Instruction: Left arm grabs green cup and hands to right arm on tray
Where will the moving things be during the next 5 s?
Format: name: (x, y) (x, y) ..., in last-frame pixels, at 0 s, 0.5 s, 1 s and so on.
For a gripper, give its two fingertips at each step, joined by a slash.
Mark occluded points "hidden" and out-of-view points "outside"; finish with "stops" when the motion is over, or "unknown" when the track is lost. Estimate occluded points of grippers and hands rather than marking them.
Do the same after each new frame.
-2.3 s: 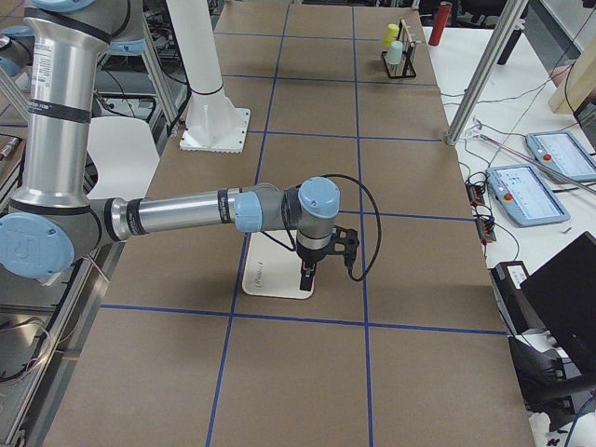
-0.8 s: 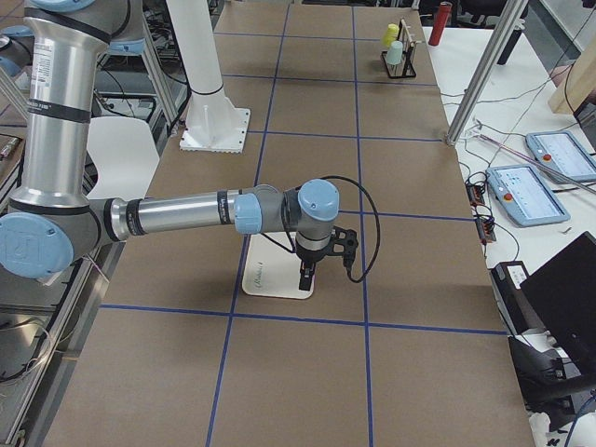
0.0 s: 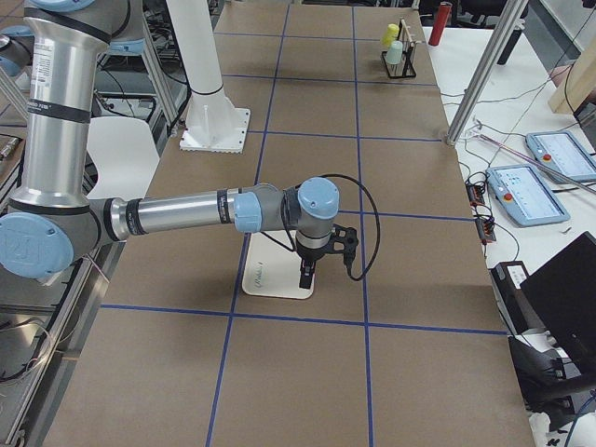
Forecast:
robot's left gripper: outside/(320, 2) outside/(321, 1) outside/(327, 0) (343, 9)/(341, 16) (365, 24)/(363, 34) (381, 39)/(379, 50) (389, 44)/(387, 55) (392, 46)/(391, 58) (394, 47)/(393, 58) (395, 48)/(394, 58) (400, 40)/(400, 48)
robot's right gripper: (309, 255)/(305, 284) (309, 253)/(305, 282) (311, 253)/(308, 282) (314, 254)/(314, 283) (313, 252)/(313, 281) (312, 247)/(313, 276) stops

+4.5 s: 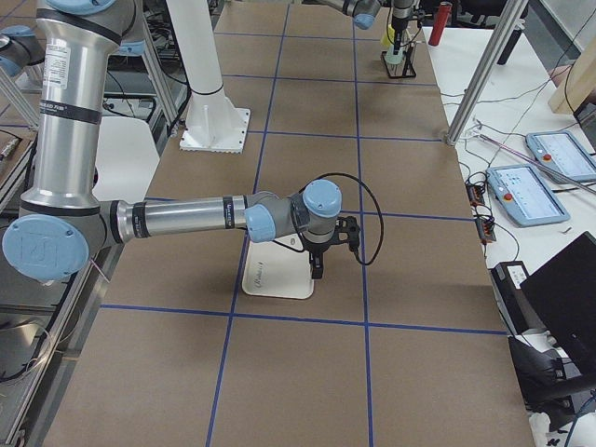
pale green cup: (394, 53) (397, 42) (399, 33) (388, 32) (368, 56) (352, 70) (339, 70) (327, 71) (318, 65) (314, 61) (311, 61)
robot's left gripper: (395, 48)/(394, 58) (400, 40)/(400, 48) (399, 27)/(399, 34) (390, 22)/(391, 28) (364, 54)/(369, 58) (345, 78)/(352, 78) (332, 85)/(341, 81) (320, 77)/(334, 71) (311, 67)/(327, 61) (308, 60)/(324, 54) (306, 62)/(322, 55)
robot's right gripper: (312, 246)/(315, 274) (312, 245)/(315, 273) (314, 243)/(317, 271) (318, 236)/(322, 264) (333, 213)/(337, 239) (335, 182)/(336, 208) (329, 150)/(329, 177) (317, 121)/(316, 147) (309, 92)/(306, 119) (302, 82)/(298, 107) (307, 73)/(302, 96)

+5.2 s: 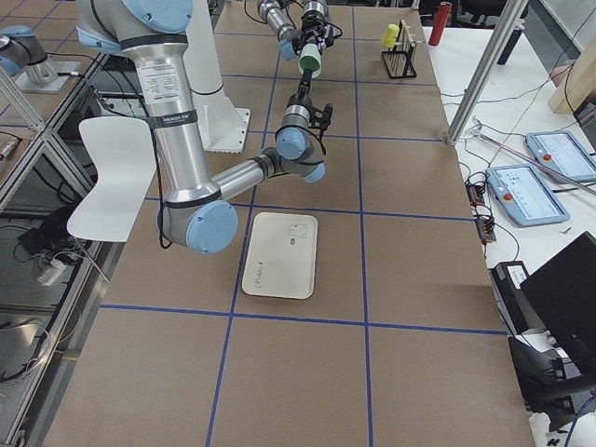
pale green cup: (310, 61) (307, 63) (305, 65) (303, 67) (300, 70) (306, 84) (321, 115) (335, 144) (344, 173) hidden hidden
robot's left gripper: (304, 62)/(320, 56) (299, 65)/(316, 59) (299, 68)/(316, 62) (296, 71)/(312, 65) (293, 71)/(314, 64) (297, 66)/(321, 56) (317, 54)/(338, 41) (344, 56)/(359, 44) (357, 51)/(369, 43) (358, 39)/(369, 37) (359, 32)/(370, 32)
robot's right gripper: (308, 72)/(303, 95) (306, 71)/(301, 93) (302, 71)/(298, 88) (300, 73)/(298, 83) (298, 79)/(298, 79) (302, 84)/(302, 85) (320, 120)/(320, 121) (337, 153)/(337, 154) (344, 181)/(344, 182) (346, 223)/(346, 223) (347, 238)/(347, 239)

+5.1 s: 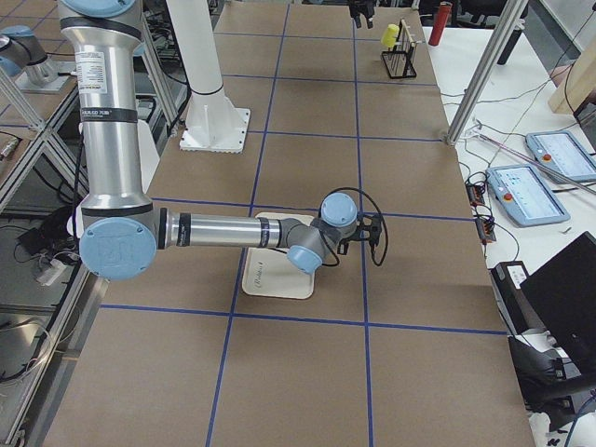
black bottle: (509, 43) (509, 43) (509, 43) (509, 43) (509, 43) (509, 43) (509, 45) (508, 49) (504, 62) (501, 77) (500, 90)
long metal reacher stick: (536, 163) (540, 139) (543, 115) (544, 96) (542, 80) (543, 78) (547, 78) (554, 78) (554, 86) (553, 96) (552, 107)
robot's left gripper: (359, 32)/(369, 32) (358, 31)/(368, 32) (356, 30)/(365, 33) (356, 30)/(364, 32) (355, 29)/(364, 31) (355, 29)/(364, 31) (355, 28)/(363, 30) (351, 23)/(357, 27) (338, 4)/(338, 13) outside/(321, 4) outside/(315, 1)
robot's right gripper: (347, 237)/(347, 238) (329, 236)/(329, 237) (293, 252)/(293, 253) (285, 257)/(285, 258) (283, 255)/(283, 256) (280, 252)/(281, 259) (283, 234)/(286, 259) (295, 227)/(297, 254) (311, 232)/(313, 261) (317, 242)/(318, 273) (327, 241)/(326, 272)

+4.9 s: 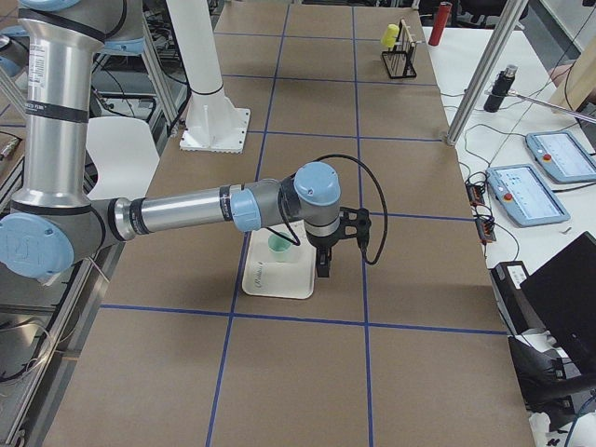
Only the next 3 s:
long metal reacher stick: (552, 106) (553, 109) (553, 113) (554, 119) (554, 124) (550, 124) (545, 123)

